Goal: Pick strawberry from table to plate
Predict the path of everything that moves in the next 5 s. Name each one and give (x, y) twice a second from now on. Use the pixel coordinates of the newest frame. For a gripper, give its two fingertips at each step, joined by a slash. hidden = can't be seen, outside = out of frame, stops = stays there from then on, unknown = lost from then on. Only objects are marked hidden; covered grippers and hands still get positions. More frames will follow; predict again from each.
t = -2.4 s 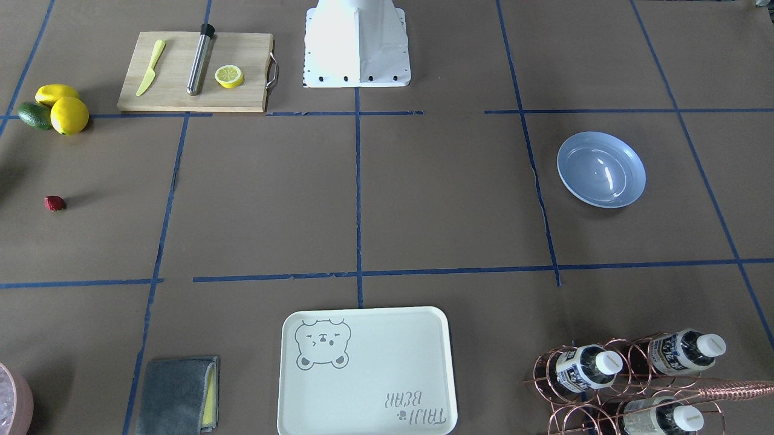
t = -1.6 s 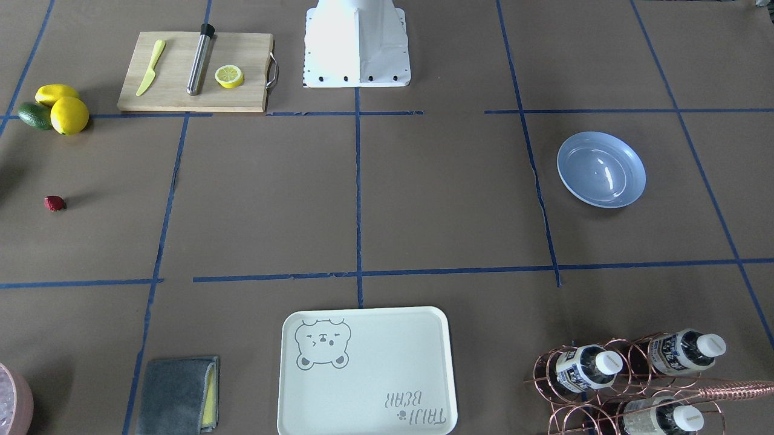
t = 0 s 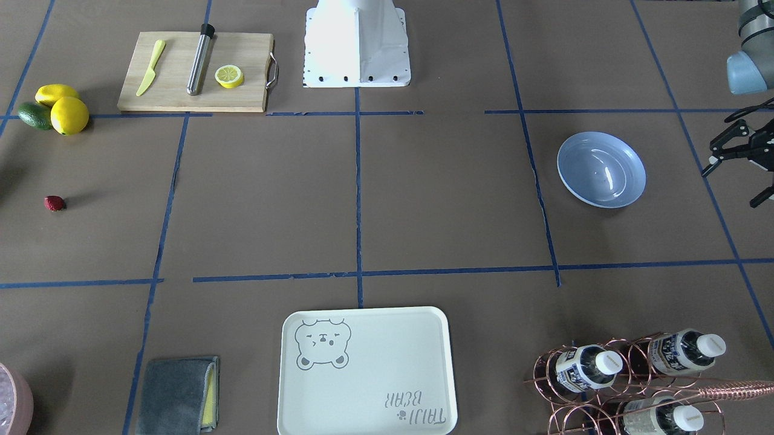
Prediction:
blue plate: (601, 169) (600, 169) (599, 169) (598, 169) (545, 167) (478, 167) (418, 171) (362, 174) stops
robot's left gripper: outside/(744, 194) (727, 210)/(687, 192) (689, 206)/(662, 194) (671, 203)/(658, 198) (639, 195)/(637, 194) (538, 198)/(536, 198) (422, 198)/(420, 197) (406, 196)/(404, 195) (432, 206)/(405, 195) (569, 233)/(516, 209) outside/(769, 229)

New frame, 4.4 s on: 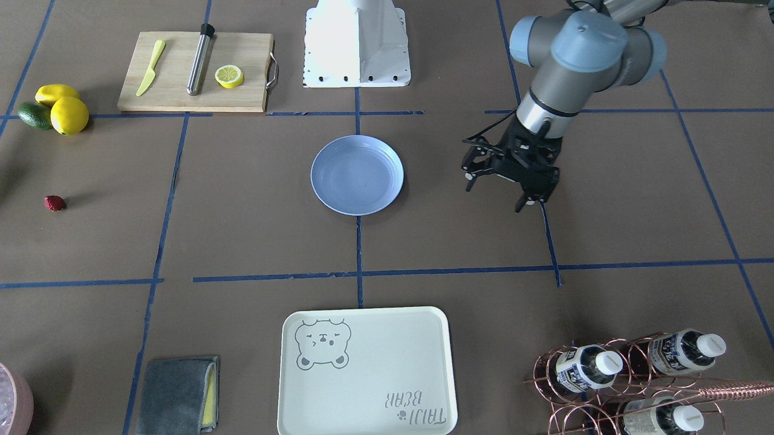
red strawberry: (54, 203) (54, 203) (54, 203) (54, 203) (54, 203) (54, 203) (54, 203) (62, 205) (77, 208) (116, 206) (232, 189)
robot's left gripper: (526, 226)/(478, 203) outside/(714, 230) outside outside outside outside outside outside outside stops
robot's right gripper: outside outside outside outside (5, 166)/outside (54, 196)/(8, 206) (69, 201)/(28, 211) (70, 205)/(44, 211) (78, 213)/(63, 216) (145, 209)/(128, 212) (274, 191)/(257, 192)

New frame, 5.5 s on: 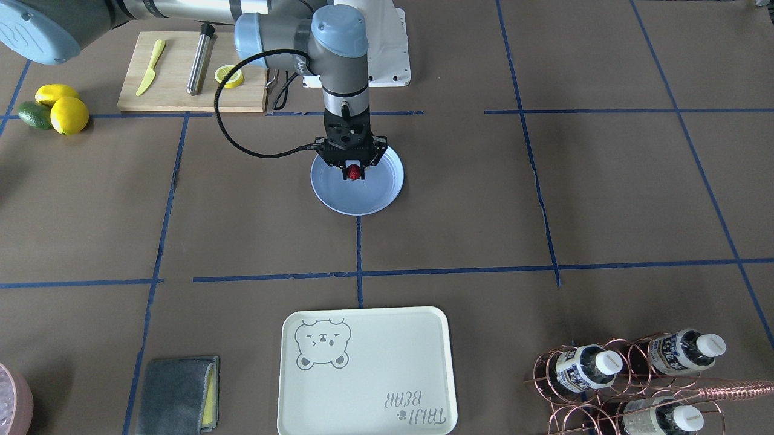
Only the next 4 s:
robot's right gripper: (365, 183)/(349, 183) (376, 182)/(361, 182) (370, 186)/(355, 186) (381, 188)/(344, 187) (320, 207)/(270, 213) (78, 212)/(19, 232) outside outside outside

